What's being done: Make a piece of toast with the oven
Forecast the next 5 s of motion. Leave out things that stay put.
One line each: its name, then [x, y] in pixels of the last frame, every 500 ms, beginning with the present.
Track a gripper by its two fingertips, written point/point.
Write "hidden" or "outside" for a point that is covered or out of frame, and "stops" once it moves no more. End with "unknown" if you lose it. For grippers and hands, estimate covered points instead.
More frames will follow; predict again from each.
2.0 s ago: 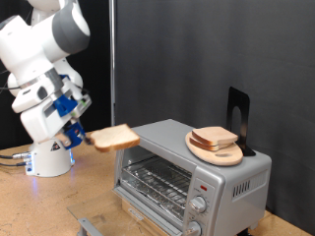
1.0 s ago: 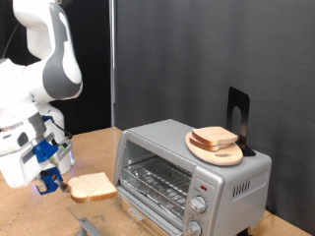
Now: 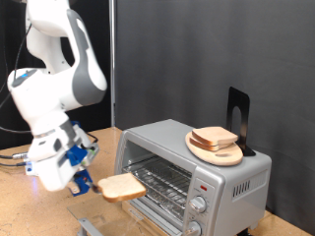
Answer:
slice of bread: [122, 187] [138, 181] [147, 178] [149, 176] [148, 174] [150, 173] [153, 175] [152, 176] [153, 180] [157, 180] [161, 178]
spatula with blue grip block: [86, 182] [104, 176] [115, 171] [117, 167] [117, 164] [118, 162] [121, 164] [118, 167] [111, 176] [115, 177] [119, 174]
gripper: [80, 188]/[85, 180] [100, 181]/[103, 175] [111, 175]/[114, 169] [110, 172]/[112, 166] [109, 166]/[111, 160] [114, 167]/[116, 162] [117, 166]/[119, 161] [113, 171]/[114, 166] [107, 182]/[106, 177] [114, 181]/[114, 175] [120, 177]/[119, 171]

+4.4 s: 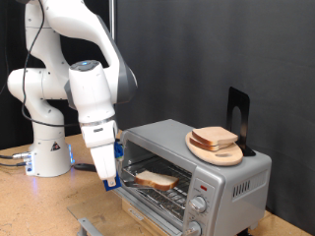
slice of bread: [157, 180] [160, 179] [163, 177] [169, 175] stops
spatula with blue grip block: [115, 177] [119, 175] [123, 172] [128, 171] [122, 173] [109, 174] [96, 176] [84, 164] [72, 152] [81, 144] [108, 119]
gripper: [111, 183]/[111, 177] [120, 177]/[120, 171] [119, 178]/[119, 172] [126, 176]/[125, 170] [118, 179]/[118, 173] [105, 183]/[105, 177] [94, 180]/[94, 174] [86, 174]/[87, 167] [67, 158]/[69, 150] [76, 151]/[77, 142] [106, 124]/[105, 117]

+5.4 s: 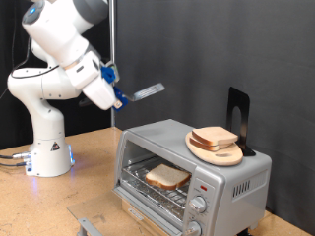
spatula with blue grip block: [122, 97] [138, 84] [154, 88] [156, 103] [157, 117] [158, 121] [158, 125] stops
gripper: [119, 103]/[117, 97] [136, 89]/[134, 84] [151, 92]/[148, 87] [153, 107]/[151, 102] [154, 120]/[152, 115] [156, 127]/[154, 122] [157, 130]/[154, 120] [158, 129]/[155, 120] [160, 126]/[156, 119] [158, 114]/[154, 106] [154, 108]/[151, 100]

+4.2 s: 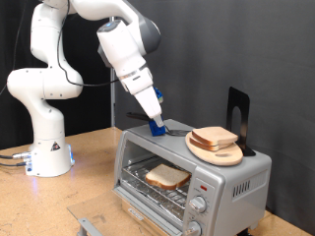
gripper: [160, 124]/[156, 117] [157, 111]/[154, 102] [146, 106]/[143, 98] [126, 118]/[123, 109] [117, 116]/[125, 100] [111, 117]/[122, 98] [86, 119]/[97, 99] [71, 122]/[85, 101] [73, 123]/[86, 101] [68, 144]/[83, 122] [64, 176]/[81, 154]

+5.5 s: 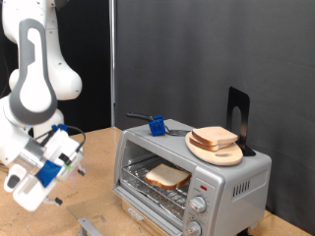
glass oven door: [119, 220] [119, 220] [119, 220] [120, 215] [125, 207] [132, 197] [139, 188] [147, 182] [153, 179] stops
gripper: [64, 199]/[81, 178] [67, 214]/[85, 194] [76, 217]/[92, 196] [86, 202]/[98, 180] [91, 178]/[101, 155] [100, 160]/[109, 137] [110, 152]/[119, 128] [119, 148]/[127, 125] [122, 146]/[131, 123] [108, 148]/[119, 125] [106, 139]/[113, 114]

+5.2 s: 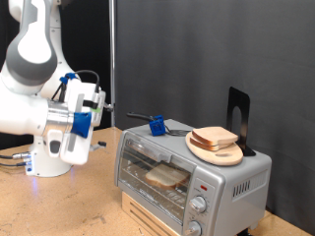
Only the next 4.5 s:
gripper: [106, 141]/[111, 115] [107, 161]/[113, 134] [111, 170]/[112, 142] [116, 185]/[118, 156] [123, 189]/[122, 160] [135, 217]/[135, 186] outside/[144, 213] outside/[151, 223] outside/[158, 216] outside/[170, 217]

